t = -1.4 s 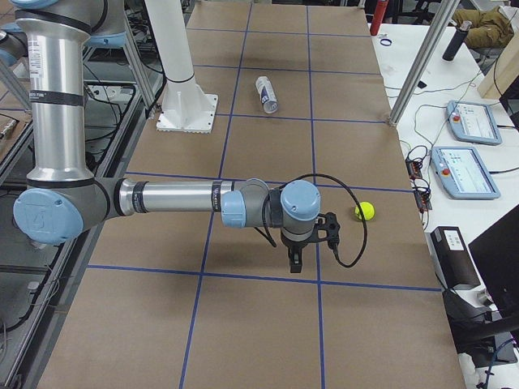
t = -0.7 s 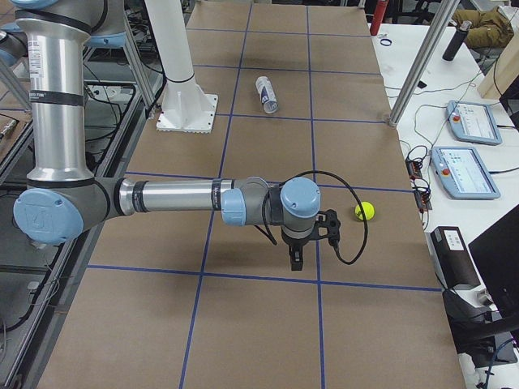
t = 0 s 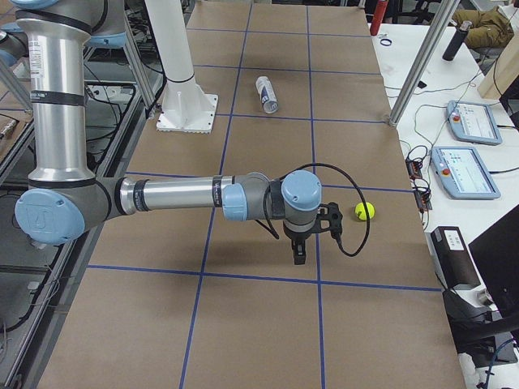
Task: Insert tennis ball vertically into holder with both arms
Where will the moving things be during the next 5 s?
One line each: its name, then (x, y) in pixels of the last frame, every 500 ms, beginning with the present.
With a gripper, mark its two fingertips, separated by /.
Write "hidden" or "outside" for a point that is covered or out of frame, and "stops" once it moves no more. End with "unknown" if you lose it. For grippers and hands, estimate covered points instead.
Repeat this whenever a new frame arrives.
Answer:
robot's left gripper: outside (319, 4)/(308, 12) (315, 25)/(301, 30) (301, 49)/(285, 53) (286, 68)/(270, 72) (282, 79)/(265, 82) (280, 89)/(263, 92) (279, 98)/(263, 100) (275, 101)/(258, 103) stops
robot's right gripper: (295, 229)/(298, 258) (294, 221)/(298, 249) (294, 220)/(297, 249) (295, 220)/(298, 248) (294, 219)/(298, 248) (294, 218)/(298, 246) (294, 217)/(299, 245) (294, 217)/(298, 244) (293, 218)/(297, 246) stops

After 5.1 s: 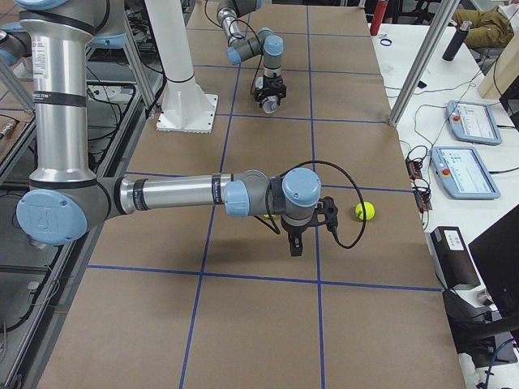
clear tennis ball can: (267, 94) (267, 94) (268, 94) (270, 91) (274, 87) (283, 75) (297, 74) (310, 73) (311, 81) (307, 87) (302, 90)
robot's left gripper: (275, 105)/(258, 107) (277, 106)/(260, 109) (277, 107)/(261, 109) (276, 107)/(261, 109) (284, 96)/(270, 99) (299, 69)/(284, 74) (316, 49)/(303, 55) (326, 57)/(315, 62) (320, 64)/(311, 69) (312, 67)/(303, 73) (309, 72)/(300, 78)

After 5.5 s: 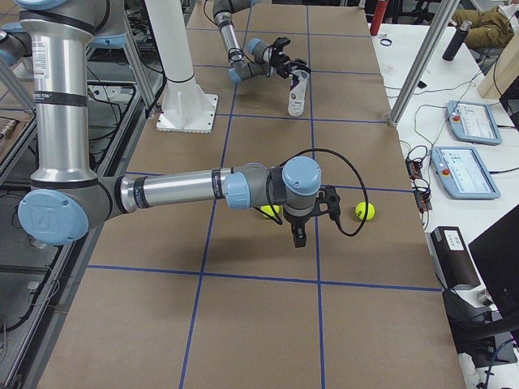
robot's left gripper: (308, 72)/(296, 79) (308, 64)/(295, 70) (307, 47)/(294, 54) (304, 43)/(292, 52) (302, 46)/(291, 55) (301, 48)/(289, 57) (301, 49)/(289, 58) (300, 50)/(288, 59) (300, 51)/(288, 60) stops
robot's right gripper: (293, 213)/(298, 240) (293, 213)/(298, 240) (309, 188)/(318, 212) (319, 154)/(329, 173) (308, 174)/(314, 194) (293, 186)/(299, 206) (279, 193)/(285, 213) (272, 196)/(277, 215) (271, 199)/(275, 213) (276, 188)/(279, 201) (295, 160)/(297, 175)

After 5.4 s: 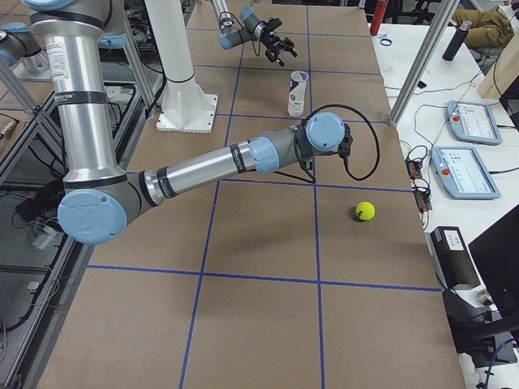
robot's left gripper: (294, 57)/(282, 66) (290, 60)/(278, 68) (287, 60)/(275, 68) (287, 62)/(274, 70) (284, 65)/(272, 73) (284, 75)/(273, 82) (286, 83)/(274, 90) (286, 86)/(275, 93) (286, 86)/(274, 93) (284, 89)/(272, 95) (285, 94)/(273, 100)
robot's right gripper: (301, 140)/(302, 157) (305, 127)/(305, 145) (313, 111)/(313, 130) (316, 107)/(315, 126) (320, 99)/(320, 118) (323, 86)/(322, 103) (320, 77)/(320, 94) (318, 69)/(319, 84) (314, 68)/(314, 82) (308, 66)/(308, 80) (306, 65)/(306, 79)

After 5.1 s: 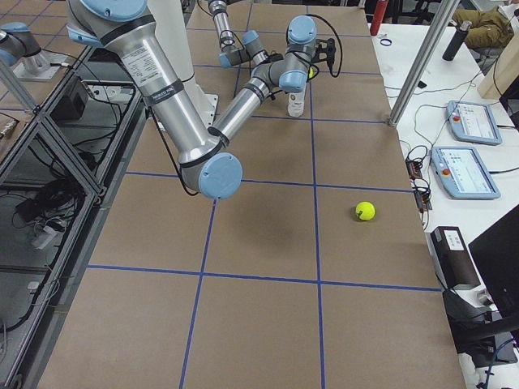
robot's left gripper: (286, 95)/(273, 101) (291, 93)/(279, 100) (293, 92)/(282, 100) (296, 97)/(285, 105) (300, 95)/(289, 103) (301, 95)/(290, 103) (301, 97)/(290, 105) (302, 99)/(291, 107) stops
robot's right gripper: (306, 65)/(306, 79) (305, 65)/(305, 79) (305, 65)/(305, 78) (304, 64)/(305, 77) (304, 64)/(304, 77) (304, 63)/(304, 76) (305, 61)/(305, 74) (304, 58)/(304, 71) (302, 55)/(302, 68) (306, 57)/(306, 70) (310, 62)/(310, 74)

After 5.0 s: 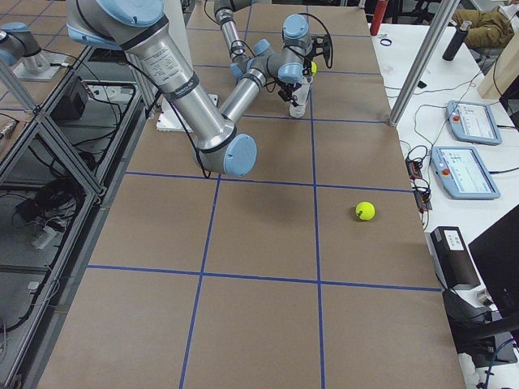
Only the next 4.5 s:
yellow tennis ball: (309, 68) (307, 73) (305, 77) (305, 77) (305, 78) (303, 89) (300, 105) stops
robot's right gripper: (310, 62)/(310, 74) (309, 62)/(309, 75) (309, 57)/(309, 77) (310, 49)/(309, 68) (314, 55)/(313, 61) (311, 66)/(311, 66) (305, 73)/(305, 73) (309, 67)/(309, 67) (335, 62)/(334, 74) (354, 91)/(356, 111)

